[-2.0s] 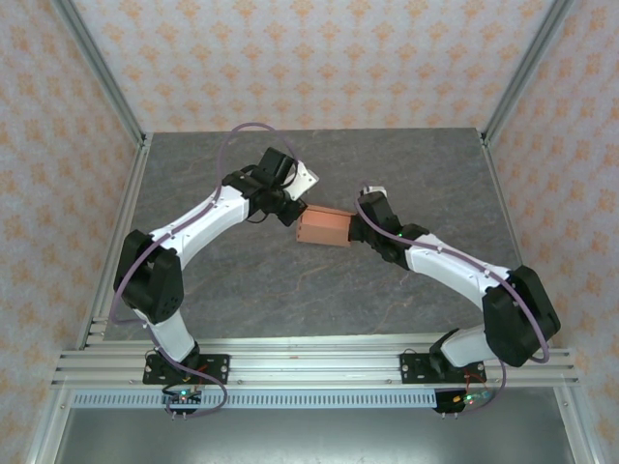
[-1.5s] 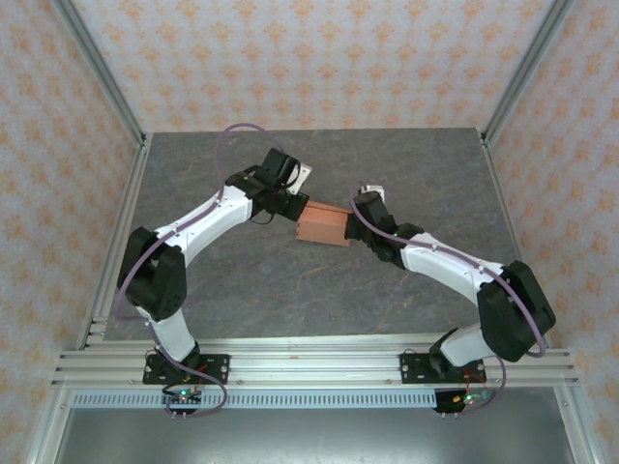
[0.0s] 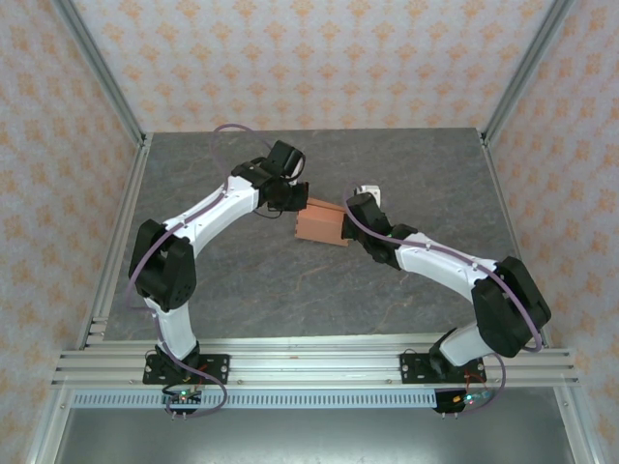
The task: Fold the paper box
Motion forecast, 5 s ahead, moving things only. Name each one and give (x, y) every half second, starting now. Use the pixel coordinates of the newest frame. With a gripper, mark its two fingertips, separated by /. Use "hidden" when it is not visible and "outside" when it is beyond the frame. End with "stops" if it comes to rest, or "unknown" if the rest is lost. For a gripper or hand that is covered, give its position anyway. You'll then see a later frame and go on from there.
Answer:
robot's left gripper: (301, 203)/(301, 203) (297, 204)/(297, 204) (294, 206)/(294, 206) (295, 209)/(295, 209) (294, 211)/(294, 211) (292, 211)/(292, 211) (291, 211)/(291, 211) (291, 212)/(291, 212) (291, 212)/(291, 212) (292, 214)/(292, 214) (285, 217)/(293, 218)
robot's right gripper: (355, 217)/(355, 217) (352, 217)/(352, 217) (351, 217)/(351, 217) (350, 218)/(350, 218) (350, 219)/(350, 219) (345, 223)/(354, 222) (335, 230)/(352, 228) (345, 202)/(364, 205) (340, 203)/(353, 210) (341, 208)/(349, 214) (342, 208)/(348, 213)

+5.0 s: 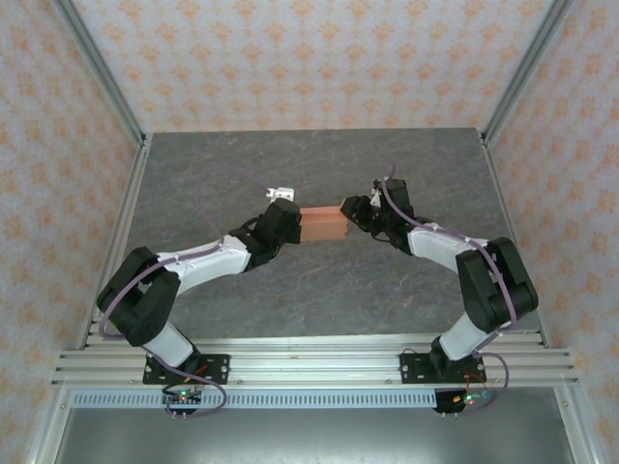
salmon paper box: (320, 223) (316, 229) (315, 232) (318, 234) (320, 235) (318, 234) (316, 235) (316, 238) (317, 242) stops
robot's left gripper: (285, 217)/(293, 218) (275, 225)/(289, 227) (271, 230)/(292, 234) (274, 235)/(300, 242) (277, 236)/(304, 245) (265, 228)/(292, 234) (262, 226)/(289, 232) (270, 230)/(298, 242) (287, 239)/(313, 254) (280, 235)/(307, 247) (267, 249)/(289, 239)
robot's right gripper: (342, 208)/(349, 213) (339, 209)/(344, 213) (338, 209)/(344, 212) (340, 208)/(345, 212) (340, 208)/(346, 211) (339, 211)/(345, 216) (336, 216)/(344, 222) stops

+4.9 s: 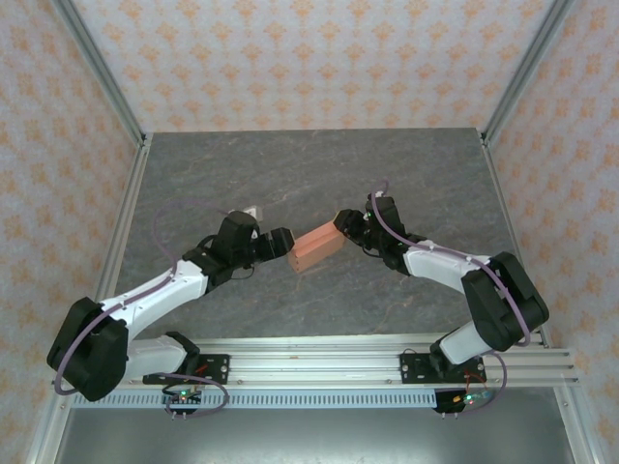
robot's left gripper: (267, 245)/(290, 237) (277, 249)/(292, 238) (287, 250)/(298, 241) (290, 252)/(297, 245) (292, 248)/(296, 244) (288, 239)/(291, 237) (286, 230)/(290, 228) (286, 233)/(288, 232) (280, 241)/(288, 235) (274, 250)/(287, 241) (281, 246)/(286, 242)

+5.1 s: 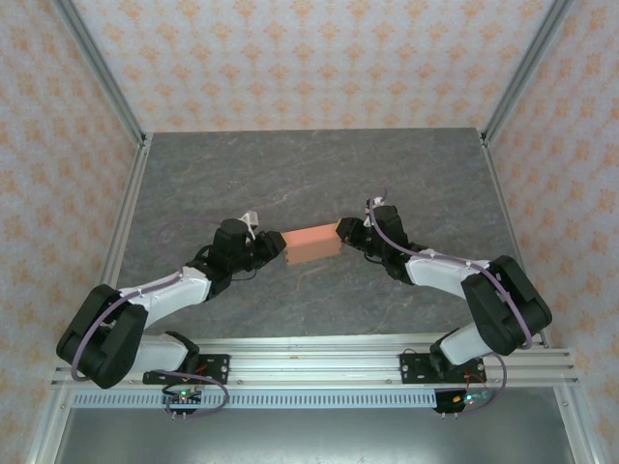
salmon paper box: (311, 244) (315, 239) (319, 229) (320, 237) (319, 246) (314, 252) (321, 234) (326, 204) stops
robot's left gripper: (282, 244)/(286, 241) (286, 236)/(289, 234) (290, 216)/(294, 214) (291, 237)/(296, 236) (285, 271)/(294, 270) (275, 258)/(290, 254) (292, 240)/(303, 237) (291, 205)/(308, 201) (218, 197)/(253, 193) (172, 220)/(207, 212) (186, 219)/(219, 216)
robot's right gripper: (339, 227)/(341, 228) (342, 222)/(345, 224) (345, 205)/(348, 207) (347, 226)/(351, 228) (346, 260)/(352, 262) (333, 246)/(346, 249) (338, 230)/(347, 233) (356, 193)/(368, 199) (412, 176)/(443, 184) (431, 219)/(466, 229) (422, 215)/(455, 223)

